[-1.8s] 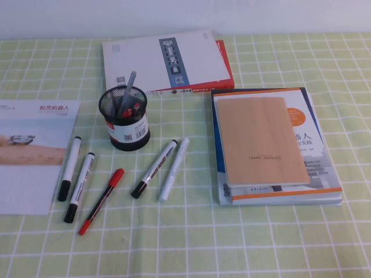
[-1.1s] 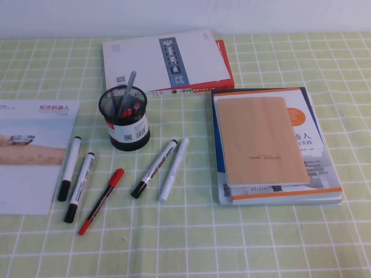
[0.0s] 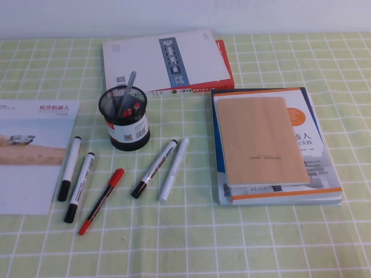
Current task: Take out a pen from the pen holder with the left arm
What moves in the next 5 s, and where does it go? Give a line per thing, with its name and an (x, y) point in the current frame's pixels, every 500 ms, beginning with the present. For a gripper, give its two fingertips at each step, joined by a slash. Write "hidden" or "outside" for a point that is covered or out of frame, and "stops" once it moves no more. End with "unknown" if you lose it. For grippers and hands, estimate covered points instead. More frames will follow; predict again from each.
robot's left gripper: outside outside (2, 162)/(2, 162) (79, 116)/(79, 116) (119, 135)/(119, 135) (119, 145)/(119, 145) (136, 119)/(136, 119) (126, 119)/(136, 125) (100, 118)/(122, 126) (117, 112)/(138, 121) (113, 111)/(130, 118)

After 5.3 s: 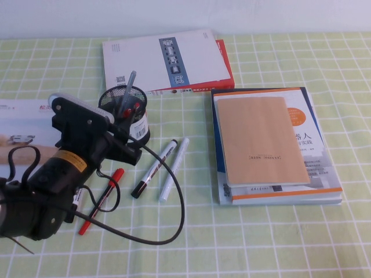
red retractable pen: (129, 122) (130, 121) (130, 121) (131, 121) (131, 119) (131, 120) (132, 119) (132, 120) (126, 105) (105, 95) (89, 138)
gray pen: (123, 104) (123, 104) (124, 104) (125, 105) (125, 105) (125, 105) (126, 106) (134, 111) stops
robot's left gripper: (114, 108)/(130, 116) (109, 104)/(125, 111) (116, 110)/(132, 117) (120, 114)/(133, 121) (122, 102)/(136, 109) (125, 109)/(137, 116) (128, 109)/(135, 113) (133, 109)/(137, 111) (124, 88)/(128, 91) (95, 63)/(100, 65) (64, 103)/(69, 104)

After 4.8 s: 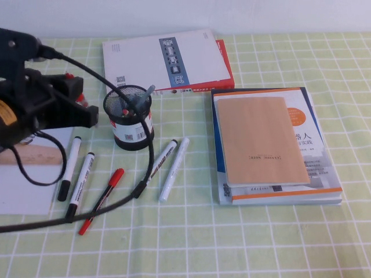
red retractable pen: (85, 104) (95, 190) (115, 193) (121, 199) (123, 201) stops
robot's left gripper: (72, 85)/(77, 86) (91, 158)/(95, 159) (118, 155)/(122, 156) (128, 166)/(132, 168) (127, 168)/(130, 169) (126, 160)/(134, 164) (125, 162)/(133, 165) (88, 165)/(88, 165) (50, 205)/(50, 205) (49, 208)/(49, 208) (5, 210)/(5, 210)

